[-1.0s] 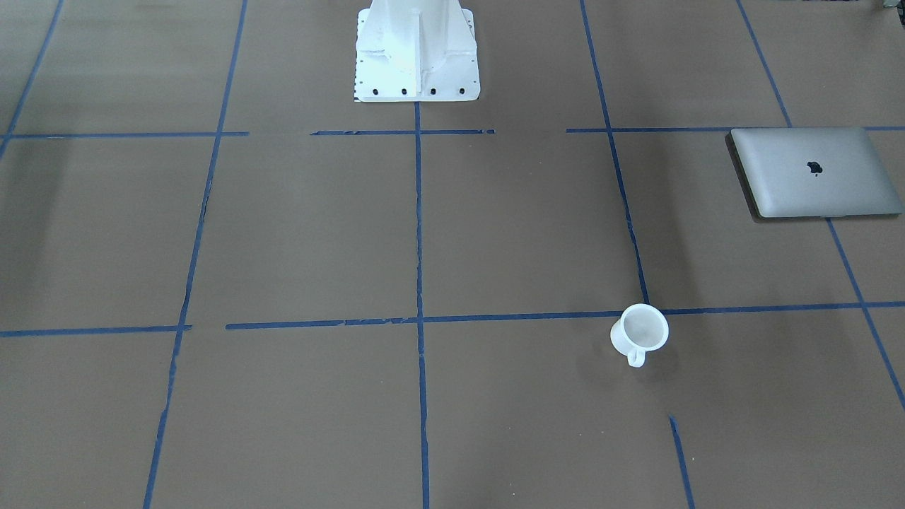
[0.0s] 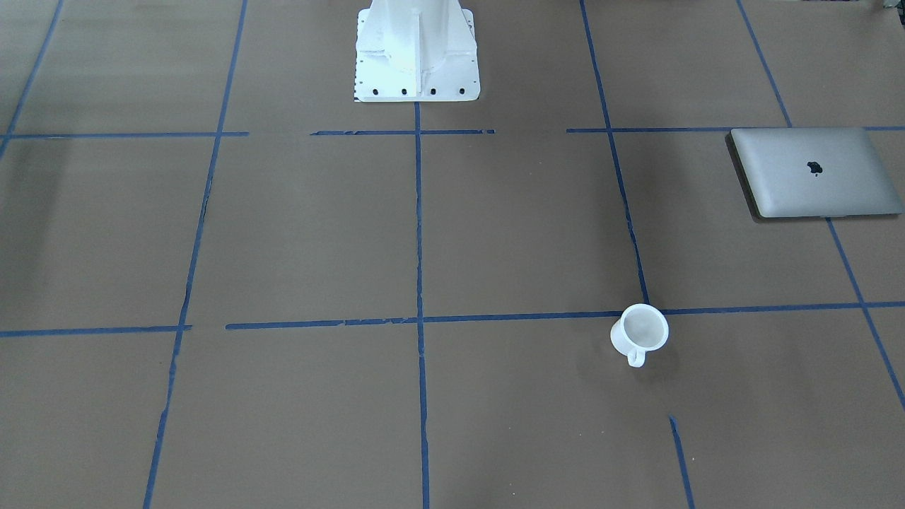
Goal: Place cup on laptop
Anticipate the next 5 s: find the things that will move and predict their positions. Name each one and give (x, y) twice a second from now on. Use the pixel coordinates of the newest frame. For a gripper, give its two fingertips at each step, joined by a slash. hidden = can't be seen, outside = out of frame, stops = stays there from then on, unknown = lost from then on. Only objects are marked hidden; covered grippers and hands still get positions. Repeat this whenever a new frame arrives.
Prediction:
white cup with handle: (639, 332) (639, 332) (639, 332) (639, 332) (639, 332) (639, 332) (640, 332) (644, 331) (670, 305) (730, 238) (790, 172)
robot's left gripper: outside outside/(851, 238) (776, 306)/(719, 293) (731, 356)/(672, 344) (694, 362)/(639, 350) (677, 361)/(625, 351) (660, 359)/(616, 351) (640, 357)/(629, 356) (676, 360)/(667, 360) (750, 279)/(741, 279) (803, 199)/(794, 199)

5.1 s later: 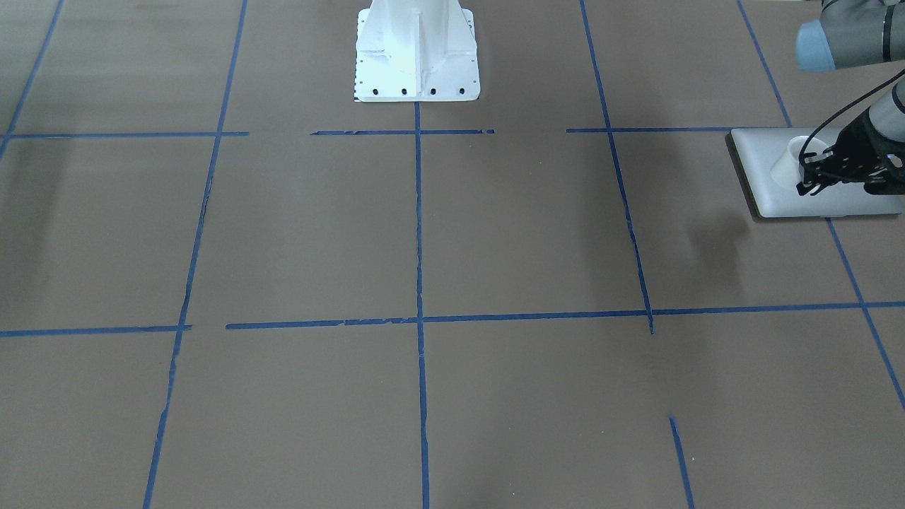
white cup with handle: (799, 163) (807, 161) (816, 159) stops
robot's left gripper: (808, 192)/(800, 192) (824, 180)/(817, 180) (828, 181)/(820, 181) (848, 181)/(823, 180) (882, 200)/(836, 199) outside/(894, 218) outside outside outside stops

